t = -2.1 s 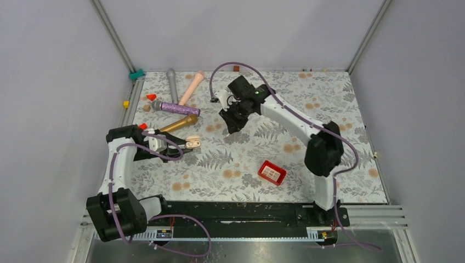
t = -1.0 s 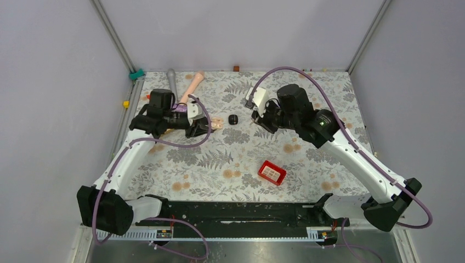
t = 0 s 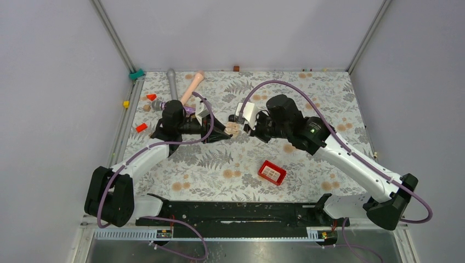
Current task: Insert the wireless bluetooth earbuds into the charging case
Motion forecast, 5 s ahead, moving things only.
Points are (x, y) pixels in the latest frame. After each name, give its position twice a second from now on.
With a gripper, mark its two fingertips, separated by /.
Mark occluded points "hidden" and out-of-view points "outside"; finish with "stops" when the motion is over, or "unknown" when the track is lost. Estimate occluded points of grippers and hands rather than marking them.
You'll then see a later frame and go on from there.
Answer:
robot's left gripper: (231, 132)/(231, 136) (231, 133)/(231, 137) (232, 135)/(232, 139) (233, 139)/(233, 143) stops
robot's right gripper: (247, 132)/(248, 129) (247, 131)/(248, 128) (247, 131)/(248, 128) (246, 133)/(246, 130) (244, 136)/(245, 133) (243, 136)/(243, 133) (241, 137)/(242, 133) stops

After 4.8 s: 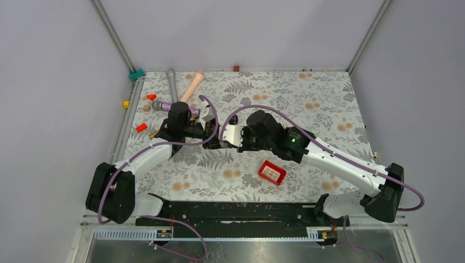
peach charging case: hidden hidden hidden hidden hidden (228, 129) (209, 115) (207, 116) (204, 117) (202, 118) (199, 119)
robot's left gripper: (233, 141)/(232, 145) (233, 138)/(233, 142) (233, 137)/(233, 141) (233, 137)/(233, 141) (233, 137)/(233, 141) (227, 131)/(227, 135) (201, 115)/(202, 119) (196, 121)/(197, 126) stops
robot's right gripper: (240, 139)/(241, 136) (241, 136)/(242, 133) (242, 136)/(243, 132) (241, 138)/(243, 131) (239, 140)/(242, 128) (251, 132)/(258, 112) (254, 144)/(258, 131) (259, 159)/(262, 147) (272, 166)/(273, 153) (263, 163)/(260, 152) (263, 163)/(257, 155)

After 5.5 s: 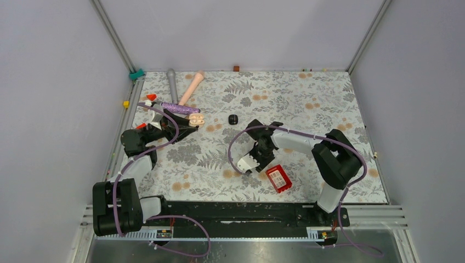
peach charging case: (196, 120) (196, 120) (201, 116) (206, 112) (218, 112) (244, 120) (250, 123) (249, 123) stops
peach earbud: hidden hidden hidden hidden hidden (257, 127) (256, 126) (254, 125) (251, 124) stops
robot's left gripper: (196, 122)/(197, 127) (196, 122)/(197, 126) (196, 122)/(197, 126) (199, 123)/(200, 127) (221, 110)/(222, 115) (245, 121)/(245, 125) (249, 126)/(249, 129) (249, 126)/(248, 130) stops
robot's right gripper: (264, 163)/(257, 158) (263, 163)/(258, 159) (262, 162)/(258, 160) (252, 151)/(250, 147) (254, 119)/(255, 114) (258, 118)/(260, 113) (254, 117)/(257, 112) (252, 121)/(254, 116) stops

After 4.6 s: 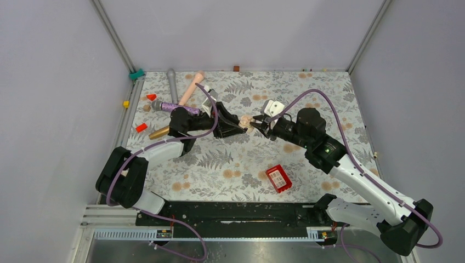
peach charging case: (246, 123) (245, 123) (244, 122) (244, 122) (244, 122) (235, 118) (219, 112) (212, 114) (213, 122) stops
peach earbud: (250, 123) (248, 123) (247, 122) (247, 124) (247, 128) (259, 136) (280, 145) (289, 150) stops
robot's left gripper: (246, 126)/(246, 129) (245, 126)/(244, 130) (244, 126)/(244, 130) (243, 125)/(243, 129) (243, 125)/(243, 129) (243, 125)/(243, 129) (221, 111)/(222, 115) (211, 119)/(212, 123) (211, 123)/(212, 128) stops
robot's right gripper: (250, 122)/(253, 117) (248, 122)/(251, 118) (248, 121)/(250, 117) (248, 122)/(251, 116) (248, 123)/(253, 114) (249, 128)/(259, 110) (279, 103)/(297, 89) (298, 139)/(304, 127) (296, 152)/(295, 142) (296, 154)/(293, 144) (296, 153)/(293, 144)

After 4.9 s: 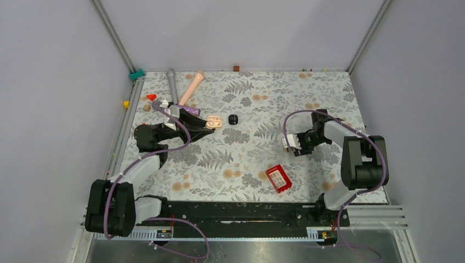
peach charging case: (214, 122) (214, 122) (214, 123) (214, 123) (215, 124) (215, 124) (215, 124) (219, 128) (228, 138) (234, 146) (235, 149)
robot's left gripper: (213, 124)/(214, 129) (213, 124)/(214, 129) (213, 125)/(214, 130) (213, 125)/(214, 130) (214, 125)/(214, 130) (214, 126)/(215, 130) (214, 126)/(215, 130) (215, 127)/(216, 131) (226, 138)/(226, 143) (232, 148)/(231, 152) (233, 152)/(233, 156)
robot's right gripper: (296, 153)/(293, 144) (296, 152)/(293, 145) (296, 152)/(292, 145) (297, 156)/(292, 147) (296, 155)/(292, 149) (295, 154)/(291, 148) (294, 153)/(291, 148) (290, 153)/(288, 150) (287, 148)/(286, 145) (272, 150)/(271, 147) (260, 154)/(259, 151)

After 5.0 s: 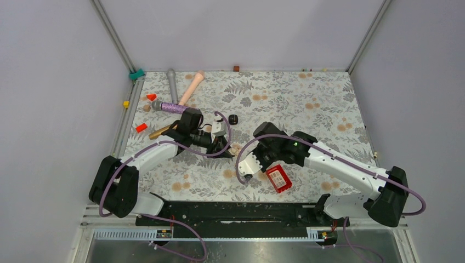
robot's right gripper: (259, 153)/(257, 150) (251, 156)/(249, 154) (249, 157)/(247, 155) (249, 158)/(246, 156) (246, 160)/(244, 158) (247, 161)/(245, 159) (248, 161)/(246, 159) (248, 161)/(246, 159) (247, 164)/(245, 162) (245, 163)/(242, 160) (244, 165)/(238, 158)

